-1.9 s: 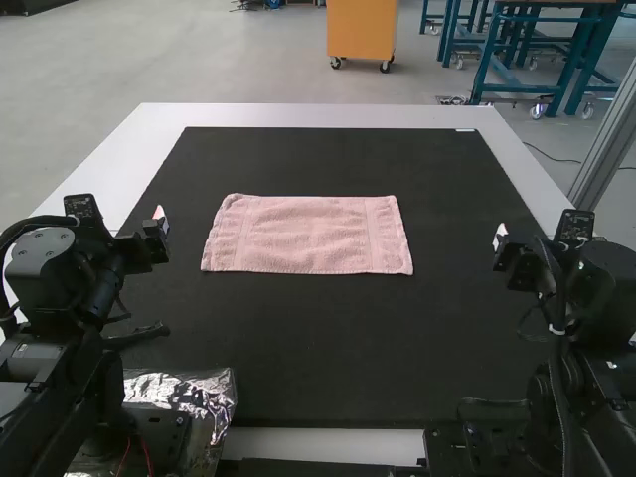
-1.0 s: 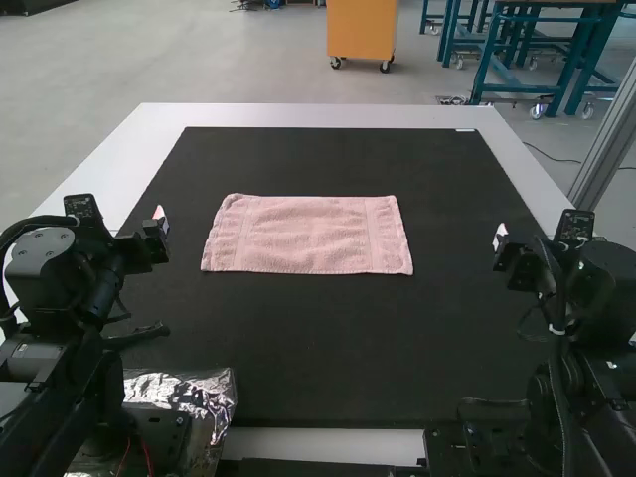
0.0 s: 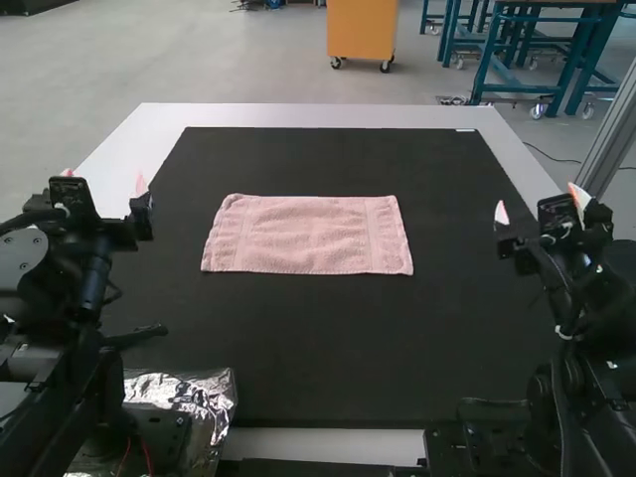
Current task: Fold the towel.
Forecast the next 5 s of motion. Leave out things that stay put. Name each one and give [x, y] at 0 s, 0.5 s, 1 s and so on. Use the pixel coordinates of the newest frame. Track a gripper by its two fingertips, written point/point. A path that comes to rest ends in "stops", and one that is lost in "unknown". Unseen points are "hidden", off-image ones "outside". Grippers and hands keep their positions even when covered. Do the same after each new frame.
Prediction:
robot's left gripper: [71, 180]/[138, 180] [55, 138]/[131, 146] [128, 156]/[181, 161] [168, 207]/[212, 207] [181, 207]/[221, 206] [188, 207]/[226, 207] [192, 211]/[228, 212] [215, 218]/[219, 218] [218, 205]/[218, 205] [210, 194]/[210, 194] [207, 212]/[207, 212]
robot's right gripper: [505, 203]/[570, 184] [522, 165]/[595, 147] [483, 161]/[532, 157] [413, 214]/[450, 206] [394, 211]/[428, 203] [387, 211]/[419, 204] [384, 209]/[416, 202] [393, 212]/[398, 210] [395, 202]/[395, 202] [401, 184]/[401, 184] [407, 211]/[407, 211]

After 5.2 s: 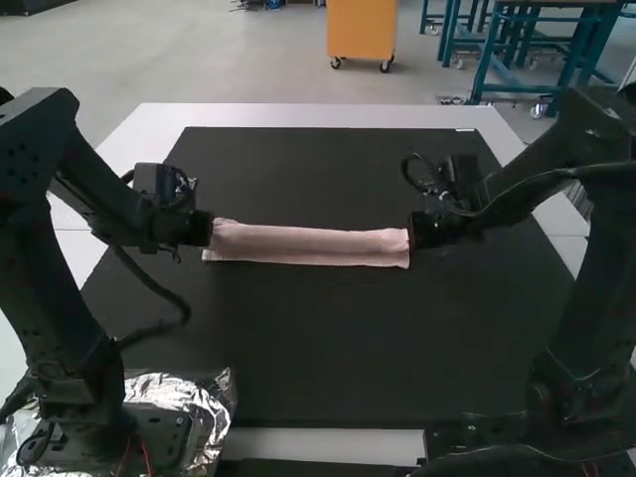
pink towel: [306, 244] [307, 246] [307, 246] [307, 246] [307, 246] [307, 246] [312, 244] [323, 240] [330, 236] [323, 237] [322, 237]
robot's left gripper: [206, 228]/[206, 228] [182, 242]/[222, 245] [169, 226]/[210, 226] [170, 226]/[211, 225] [181, 227]/[222, 227] [180, 223]/[221, 223] [181, 214]/[221, 214] [177, 205]/[219, 205] [167, 210]/[209, 209] [166, 215]/[209, 213] [165, 209]/[208, 208]
robot's right gripper: [409, 232]/[409, 232] [395, 254]/[429, 248] [393, 238]/[428, 232] [393, 235]/[427, 230] [387, 223]/[421, 220] [386, 243]/[414, 240] [418, 233]/[418, 233] [365, 220]/[365, 220] [314, 222]/[314, 222] [275, 233]/[301, 226] [307, 165]/[307, 165]

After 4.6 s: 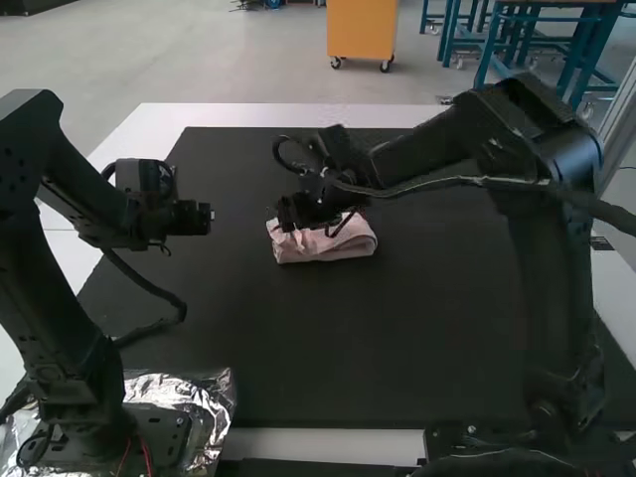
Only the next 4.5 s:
robot's left gripper: [166, 214]/[209, 212] [166, 208]/[210, 208] [166, 199]/[211, 201] [166, 191]/[211, 194] [157, 156]/[205, 159] [131, 91]/[190, 93] outside/[56, 17] outside/[52, 58] [74, 154]/[145, 157] [123, 222]/[176, 217]
robot's right gripper: [273, 226]/[299, 218] [311, 179]/[311, 179] [311, 211]/[311, 211] [308, 233]/[308, 233] [318, 168]/[342, 166] [404, 19]/[454, 16] outside [624, 54]/outside [537, 169]/[608, 178] [505, 222]/[565, 228]

